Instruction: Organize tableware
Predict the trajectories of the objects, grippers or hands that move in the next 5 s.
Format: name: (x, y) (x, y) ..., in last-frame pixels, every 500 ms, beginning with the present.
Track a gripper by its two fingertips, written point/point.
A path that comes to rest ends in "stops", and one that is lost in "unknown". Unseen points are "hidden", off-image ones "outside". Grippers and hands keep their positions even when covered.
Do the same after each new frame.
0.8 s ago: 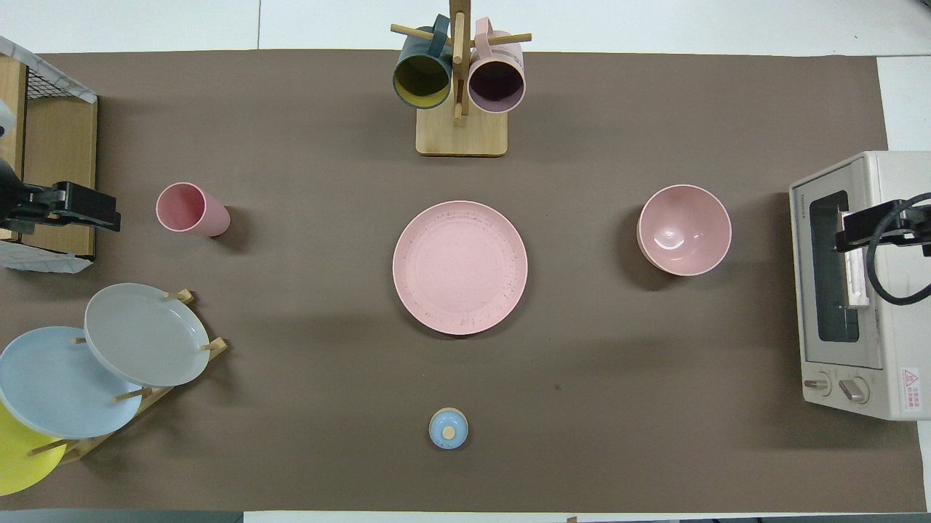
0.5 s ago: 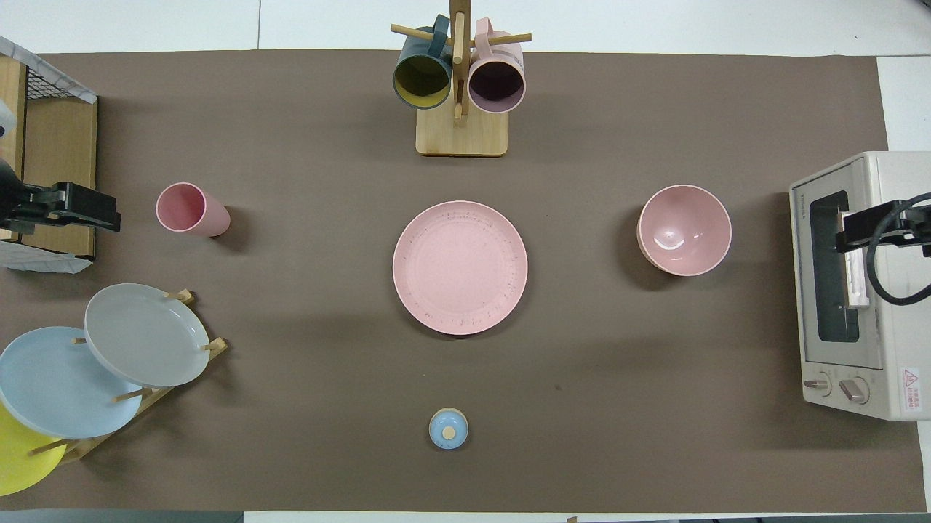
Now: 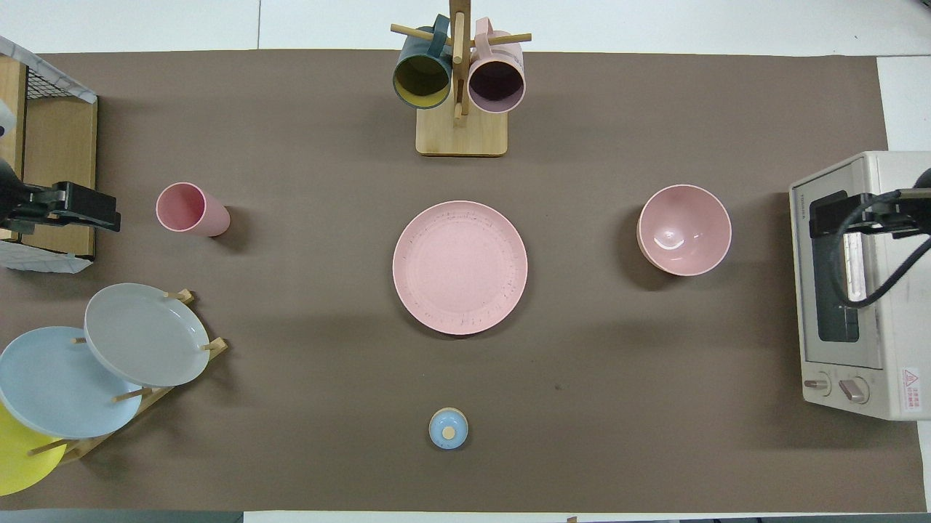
pink bowl: (684, 230) (684, 230) hidden (684, 230) hidden hidden (497, 259) (474, 265) (464, 269) stops
robot's left gripper: (110, 221)/(29, 224) (110, 221)/(29, 224) (110, 221)/(29, 224) (110, 221)/(29, 224) (110, 221)/(29, 224) (110, 221)/(29, 224) (121, 216)/(42, 219) (202, 194)/(140, 197) (239, 198)/(184, 205) (245, 204)/(191, 211) (231, 211)/(209, 211)
robot's right gripper: (890, 226)/(812, 226) (736, 204)/(672, 216) (655, 223)/(601, 233) (665, 239)/(623, 247) (649, 248)/(645, 248) (585, 237)/(582, 237) (450, 269)/(447, 270) (434, 273)/(431, 273) (426, 278)/(423, 278) (435, 273)/(403, 277) (606, 202)/(539, 204)

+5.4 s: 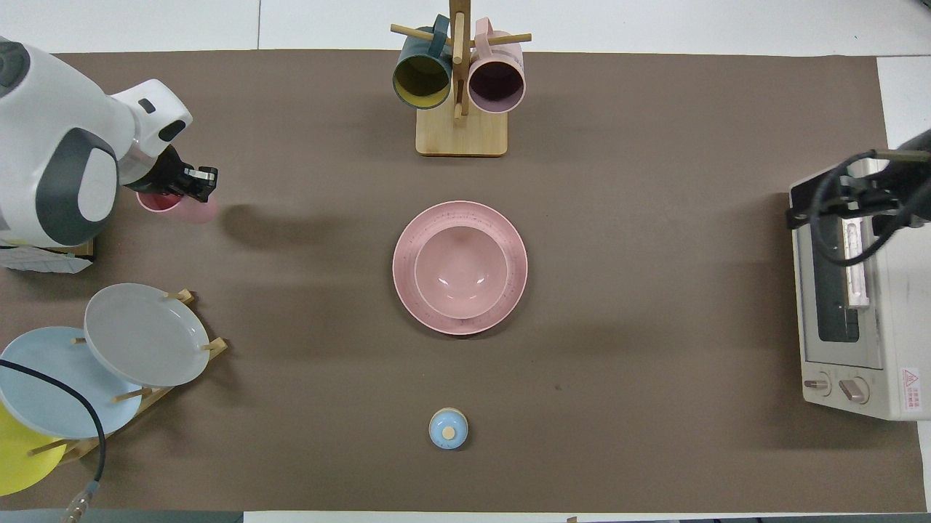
pink cup: (175, 196) (278, 206) (403, 248) (447, 260) hidden hidden hidden (460, 269) stops
robot's left gripper: (199, 192)/(197, 192) (281, 186)/(278, 187) (455, 241)/(452, 242) (464, 252)/(461, 253) (472, 254)/(470, 255) (477, 259)/(474, 260) (487, 249)/(456, 260) (361, 198)/(292, 225) (55, 226)/outside (78, 239)/outside (119, 253)/(36, 259)
robot's right gripper: (879, 227)/(798, 221) (929, 253)/(848, 247) outside/(853, 253) (909, 258)/(830, 253) (919, 255)/(839, 251) (920, 247)/(840, 245) (929, 240)/(848, 237) (930, 232)/(849, 229) stops

